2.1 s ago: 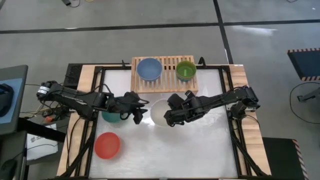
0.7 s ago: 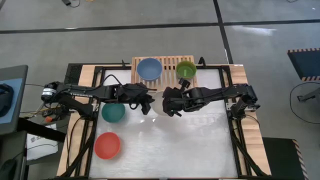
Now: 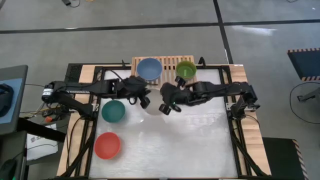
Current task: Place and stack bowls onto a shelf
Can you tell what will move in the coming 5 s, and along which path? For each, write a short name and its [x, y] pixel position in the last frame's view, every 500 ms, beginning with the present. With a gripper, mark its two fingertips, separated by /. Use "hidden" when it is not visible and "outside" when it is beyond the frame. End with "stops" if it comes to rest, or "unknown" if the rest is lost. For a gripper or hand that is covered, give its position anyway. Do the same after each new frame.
white bowl: [154, 102] [147, 69] [148, 67] [149, 68] [150, 71] stops
teal bowl: [114, 111] [114, 111] [114, 111] [114, 111] [114, 111] [114, 111] [114, 111] [114, 111] [117, 104] [123, 85] [139, 68]
robot's left gripper: [151, 89]/[151, 89] [137, 54]/[137, 54] [142, 60]/[142, 61] [132, 52]/[138, 55] [137, 57]/[143, 61] [117, 67]/[122, 72] [108, 96]/[113, 99] [106, 103]/[110, 106] [109, 103]/[109, 103] [113, 77]/[113, 77] [132, 60]/[132, 60]
robot's right gripper: [162, 96]/[164, 93] [167, 75]/[173, 69] [169, 75]/[175, 69] [165, 81]/[170, 75] [158, 90]/[163, 85] [158, 93]/[163, 88] [158, 95]/[163, 89] [158, 98]/[163, 92] [158, 97]/[163, 91] [161, 96]/[166, 90] [177, 84]/[182, 78]

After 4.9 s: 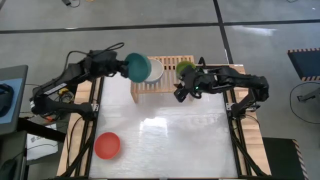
teal bowl: [138, 67] [142, 68] [145, 68] [149, 69] stops
red bowl: [107, 145] [107, 145] [107, 145] [107, 145] [107, 145] [107, 145] [108, 145] [113, 143] [125, 126] [136, 95] [144, 72]
robot's left gripper: [128, 61]/[128, 61] [137, 59]/[137, 59] [140, 59]/[143, 61] [121, 59]/[126, 62] [113, 110]/[114, 115] [109, 128]/[110, 133] [110, 133]/[110, 133] [114, 134]/[114, 134] [126, 118]/[126, 118] [127, 80]/[127, 80] [134, 63]/[134, 63]
robot's right gripper: [174, 85]/[179, 79] [182, 85]/[187, 79] [182, 87]/[188, 81] [180, 89]/[186, 83] [172, 97]/[177, 90] [172, 95]/[177, 89] [172, 95]/[178, 89] [173, 93]/[178, 87] [180, 90]/[184, 83] [184, 92]/[188, 86] [191, 91]/[196, 85]

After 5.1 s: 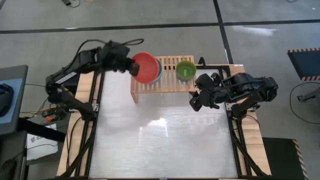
robot's left gripper: [135, 60]/[135, 60] [138, 57]/[138, 57] [136, 61]/[137, 61] [135, 54]/[139, 56] [138, 59]/[142, 62] [133, 55]/[137, 58] [133, 47]/[137, 49] [138, 54]/[140, 56] [135, 45]/[137, 47] [131, 73]/[131, 73] [125, 92]/[125, 92]
robot's right gripper: [191, 92]/[197, 85] [191, 92]/[197, 85] [192, 89]/[198, 82] [189, 84]/[194, 78] [185, 82]/[189, 77] [178, 88]/[180, 83] [179, 87]/[180, 83] [179, 85]/[181, 81] [179, 79]/[181, 75] [172, 90]/[172, 90] [181, 99]/[181, 98]

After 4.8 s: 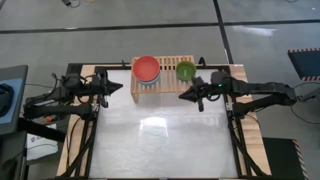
robot's left gripper: [123, 85]/[123, 85] [122, 92]/[122, 92] [123, 98]/[123, 98] [123, 104]/[123, 104] [125, 107]/[125, 107] [126, 105]/[126, 105] [128, 109]/[128, 109] stops
robot's right gripper: [180, 95]/[179, 94] [190, 101]/[190, 100] [198, 107]/[198, 106] [203, 107]/[203, 107] [203, 109]/[203, 109] stops

